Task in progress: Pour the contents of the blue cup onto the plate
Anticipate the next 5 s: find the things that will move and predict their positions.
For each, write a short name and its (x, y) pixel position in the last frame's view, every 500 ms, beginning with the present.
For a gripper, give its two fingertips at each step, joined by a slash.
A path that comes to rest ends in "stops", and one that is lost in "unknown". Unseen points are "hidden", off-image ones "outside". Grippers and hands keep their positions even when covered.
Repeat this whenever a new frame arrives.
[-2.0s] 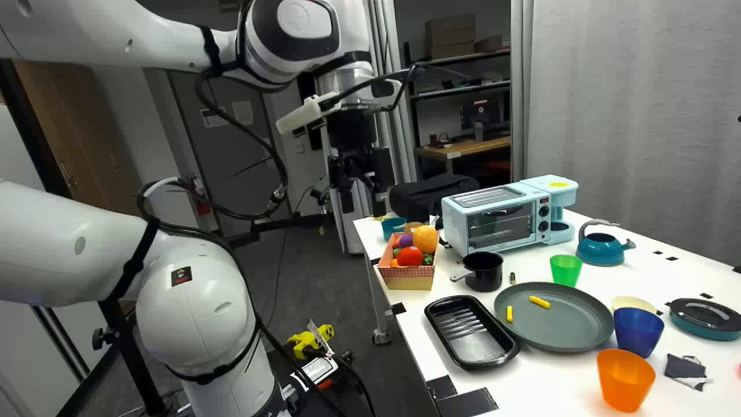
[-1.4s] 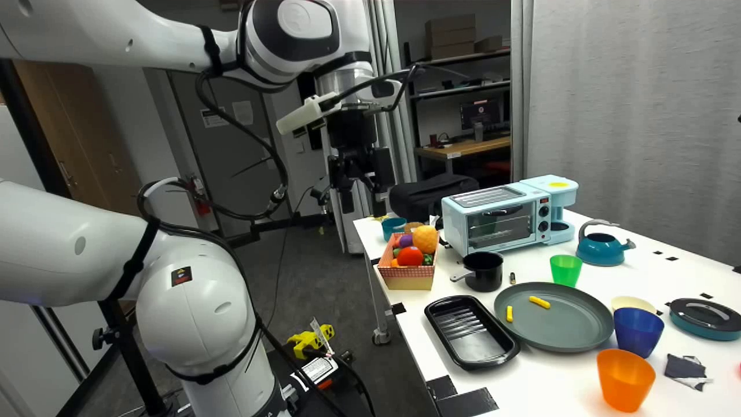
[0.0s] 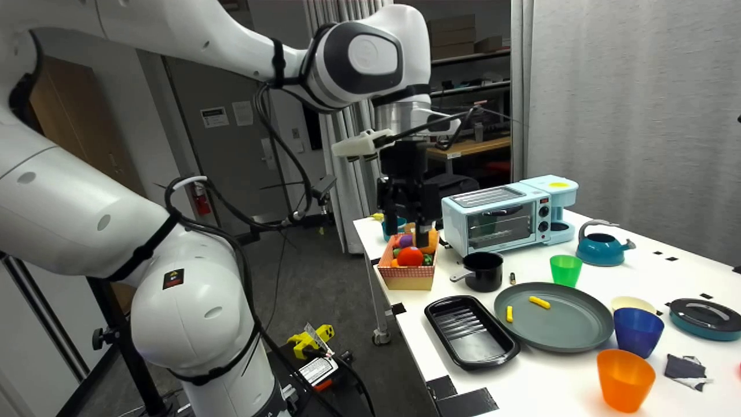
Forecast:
gripper: (423, 245)/(395, 234) (505, 258)/(471, 241) (565, 244)/(525, 229) (572, 242)/(531, 228) (571, 247)/(532, 232) (590, 255)/(555, 236) (620, 271)/(583, 251) (633, 290)/(600, 269) (632, 292)/(599, 271) (637, 303)/(604, 281) (653, 316)/(619, 293)

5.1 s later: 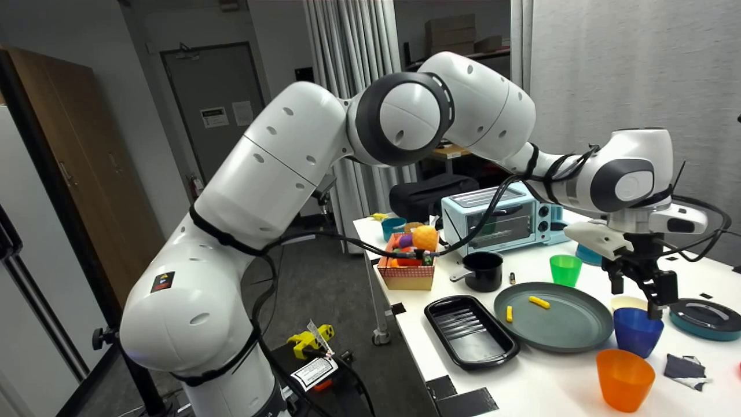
blue cup: (638, 331) (638, 331) (639, 332) (638, 331) (636, 319) (638, 295) (639, 271) (607, 262) (592, 253) (579, 244) (569, 233)
gripper: (654, 317)/(619, 295) (657, 328)/(623, 305) (667, 335)/(634, 312) (662, 338)/(633, 314) (656, 337)/(635, 318) (658, 323)/(637, 306) (661, 278)/(637, 262) (629, 266)/(602, 253) (611, 266)/(584, 253) (589, 258)/(564, 245) (591, 235)/(565, 221)

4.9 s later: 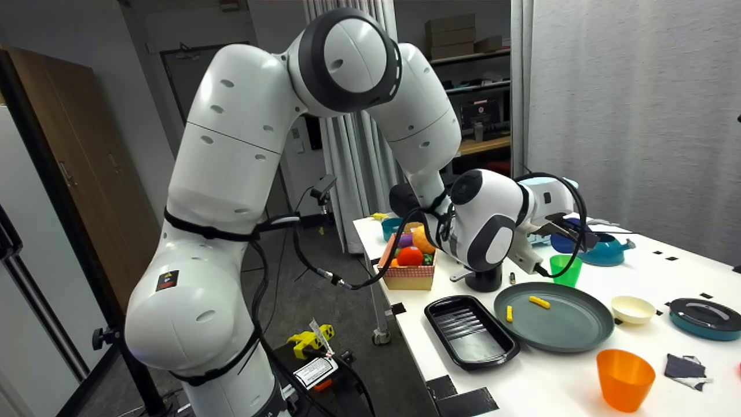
blue cup: (567, 236) (579, 209) (592, 182) (607, 138) (612, 120) (616, 122) (648, 146) (691, 180) (688, 237) (657, 272) (643, 302)
yellow toy fry: hidden hidden hidden hidden (575, 312) (518, 307) stops
yellow toy fry: hidden hidden hidden hidden (578, 217) (557, 303) stops
yellow toy fry: hidden hidden hidden hidden (591, 178) hidden (591, 372) stops
gripper: (589, 239)/(563, 225) (595, 210)/(567, 198) (606, 184)/(575, 172) (623, 141)/(590, 131) (628, 124)/(593, 114) (631, 126)/(597, 115) (660, 155)/(629, 137) (711, 186)/(688, 160) (714, 262)/(700, 234) (672, 292)/(662, 269) (660, 312)/(651, 291)

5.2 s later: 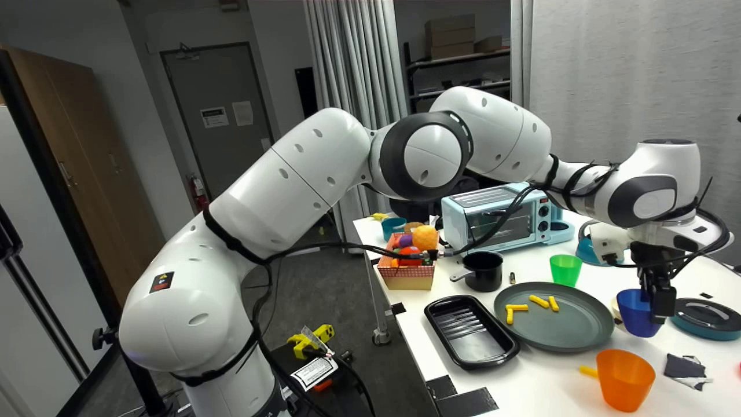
gripper: (656, 323)/(647, 303) (655, 329)/(642, 304) (661, 321)/(647, 296) (677, 281)/(658, 256) (646, 266)/(618, 243) (608, 271)/(576, 250) (588, 273)/(553, 254) stops

